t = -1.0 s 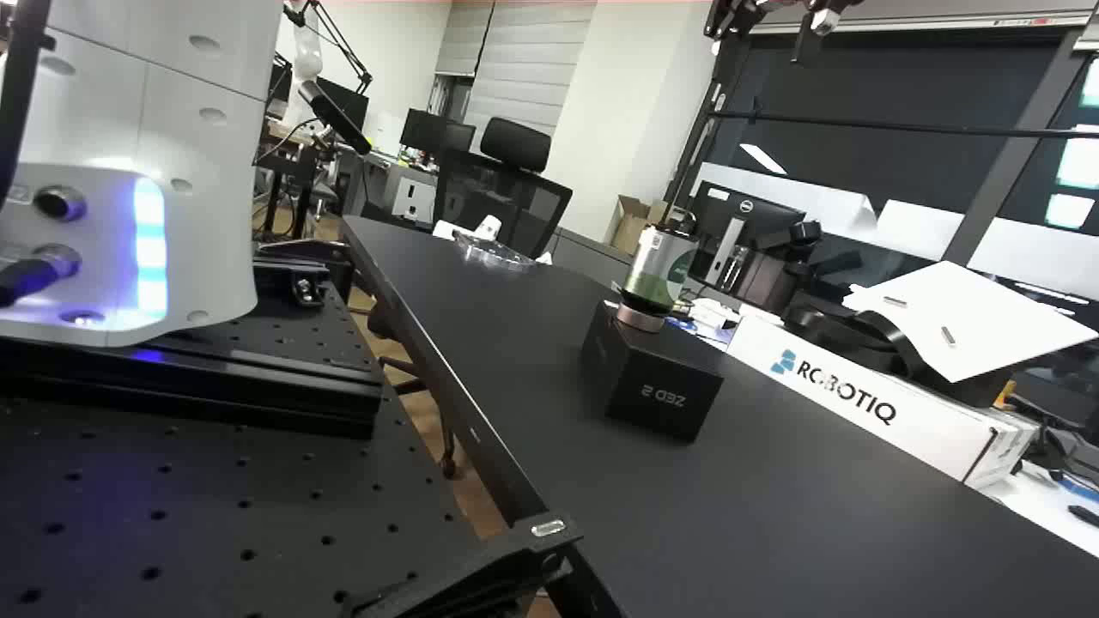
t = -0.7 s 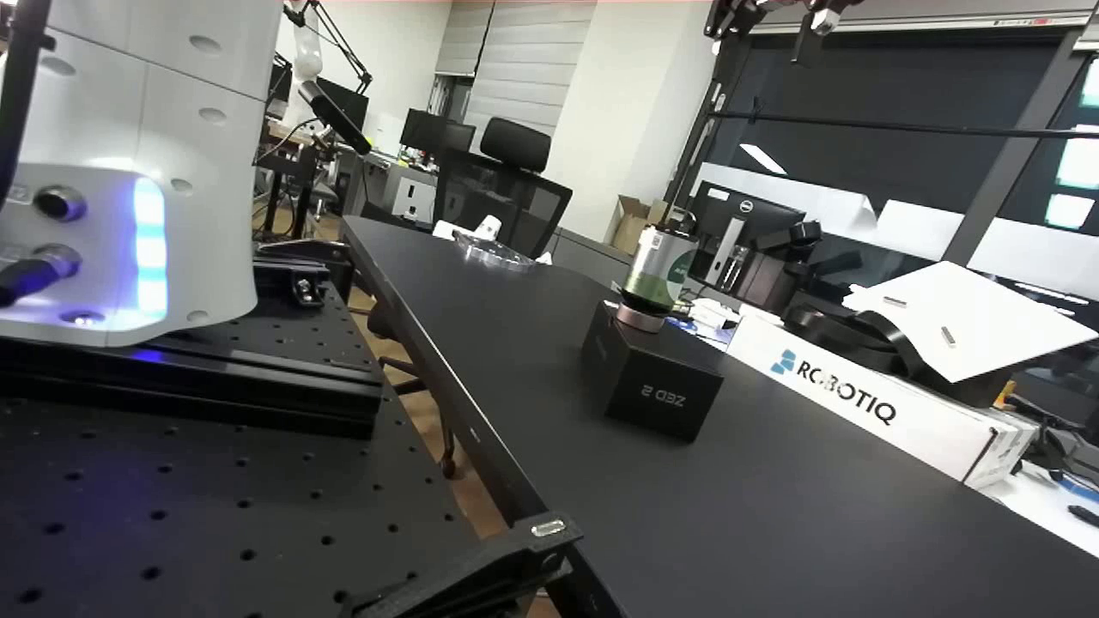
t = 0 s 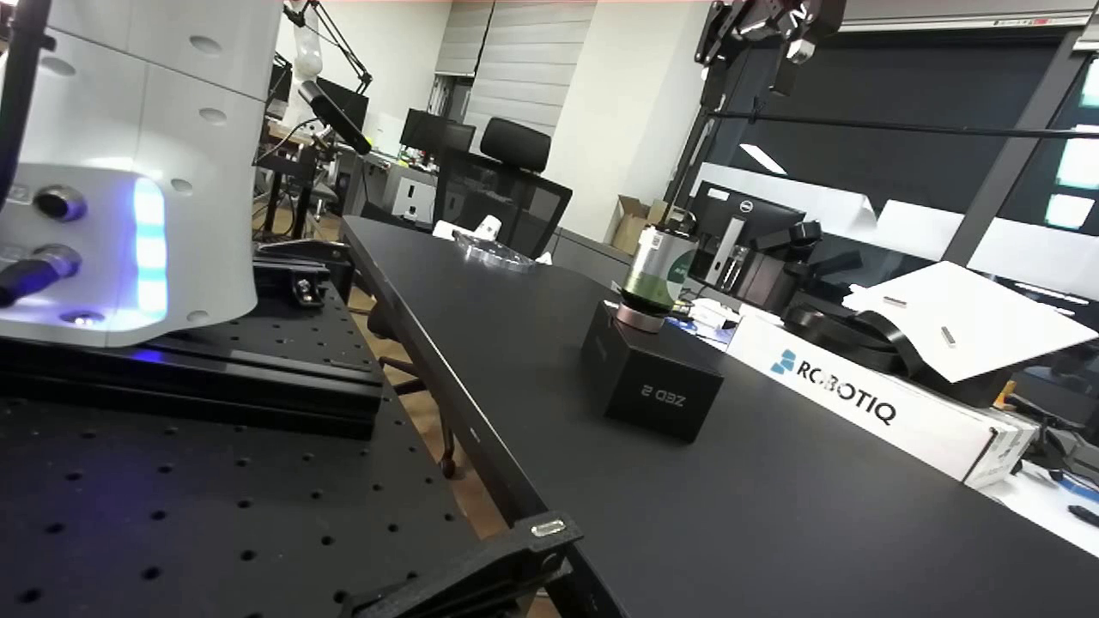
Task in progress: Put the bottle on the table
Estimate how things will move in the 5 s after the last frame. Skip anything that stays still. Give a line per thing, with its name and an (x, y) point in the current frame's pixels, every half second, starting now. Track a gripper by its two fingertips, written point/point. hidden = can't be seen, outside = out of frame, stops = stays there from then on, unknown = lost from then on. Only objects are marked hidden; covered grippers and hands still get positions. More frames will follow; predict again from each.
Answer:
green and silver bottle: (658, 273) (658, 273) (658, 273) (662, 272) (666, 270) (677, 272) (714, 288) (738, 311) (747, 330) (745, 349) (751, 368)
gripper: (778, 95)/(713, 107) (734, 150)/(694, 155) (710, 203)/(679, 200) (683, 241)/(657, 235) (673, 257)/(653, 252) (699, 249)/(671, 243) (737, 276)/(705, 267) (775, 294)/(740, 284) (772, 319)/(739, 306) (766, 338)/(734, 324) (775, 355)/(742, 339)

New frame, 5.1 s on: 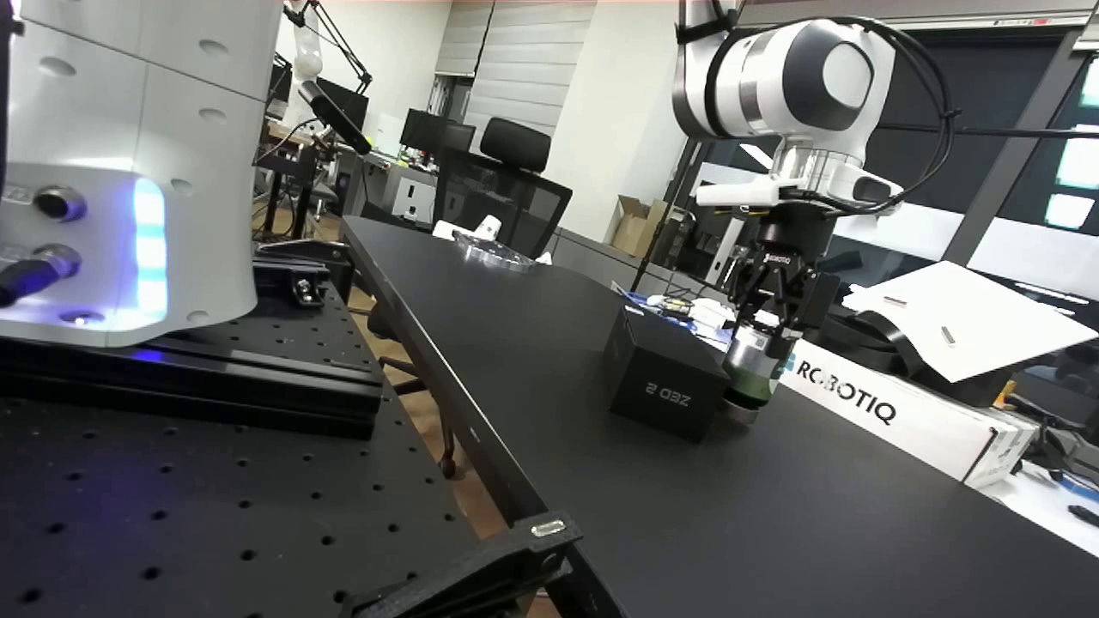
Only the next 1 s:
gripper: (776, 356)/(742, 341) (782, 355)/(742, 336) (825, 261)/(773, 250)

